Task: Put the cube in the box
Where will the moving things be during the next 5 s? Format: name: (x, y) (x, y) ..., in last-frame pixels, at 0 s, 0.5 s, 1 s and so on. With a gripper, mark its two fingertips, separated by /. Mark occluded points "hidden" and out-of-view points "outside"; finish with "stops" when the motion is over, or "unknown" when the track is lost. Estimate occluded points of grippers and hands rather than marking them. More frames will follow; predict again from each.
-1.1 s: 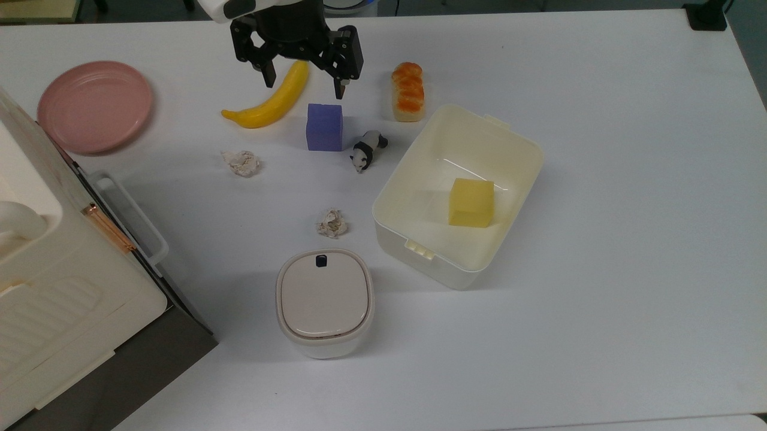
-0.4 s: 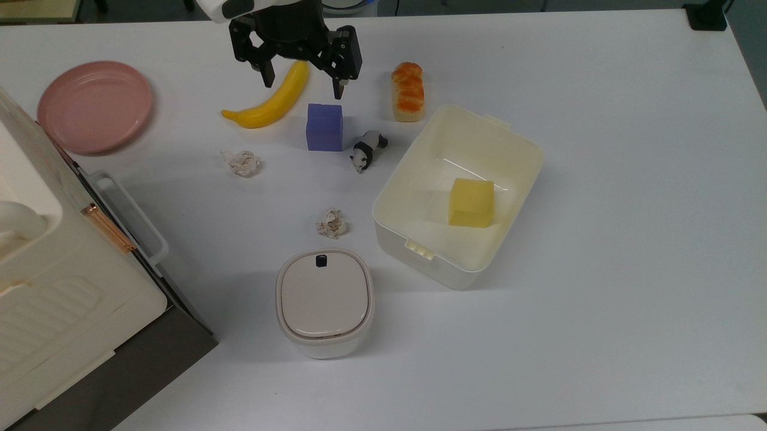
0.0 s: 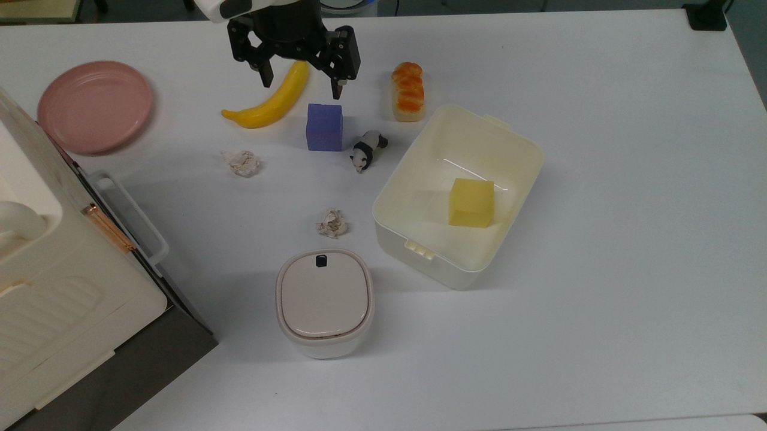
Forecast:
blue cube: (325, 127) (325, 127) (325, 127) (325, 127) (324, 127) (324, 127) (326, 127) (330, 127) (331, 127) (335, 126) (383, 131)
gripper: (271, 81)/(333, 92) (271, 81)/(333, 93) (273, 81)/(333, 91) (284, 90)/(343, 97) (294, 97)/(348, 97) (290, 116)/(339, 114) (301, 122)/(348, 118) (305, 122)/(354, 119) (305, 121)/(354, 119) (322, 131)/(355, 128) (342, 111)/(378, 107)

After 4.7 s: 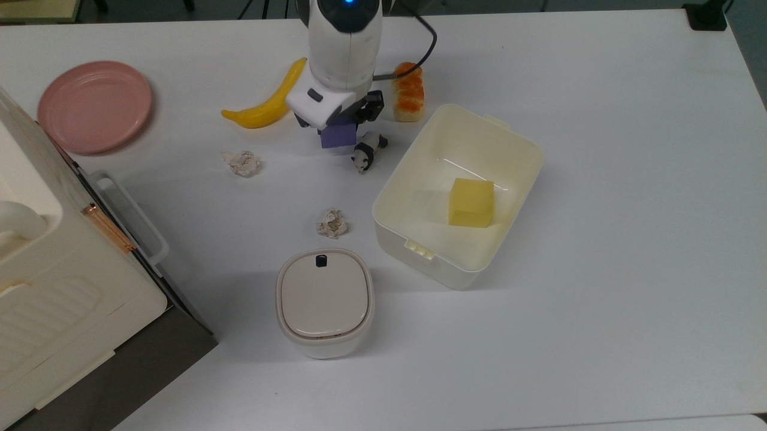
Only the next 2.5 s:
blue cube: (338, 125) (410, 134) (456, 158) (452, 203) (445, 227) (445, 227)
gripper: (323, 128)/(354, 126) (370, 115)/(409, 111) (450, 168)/(488, 167) (427, 172)/(488, 171) (330, 104)/(393, 111) (266, 66)/(331, 73)

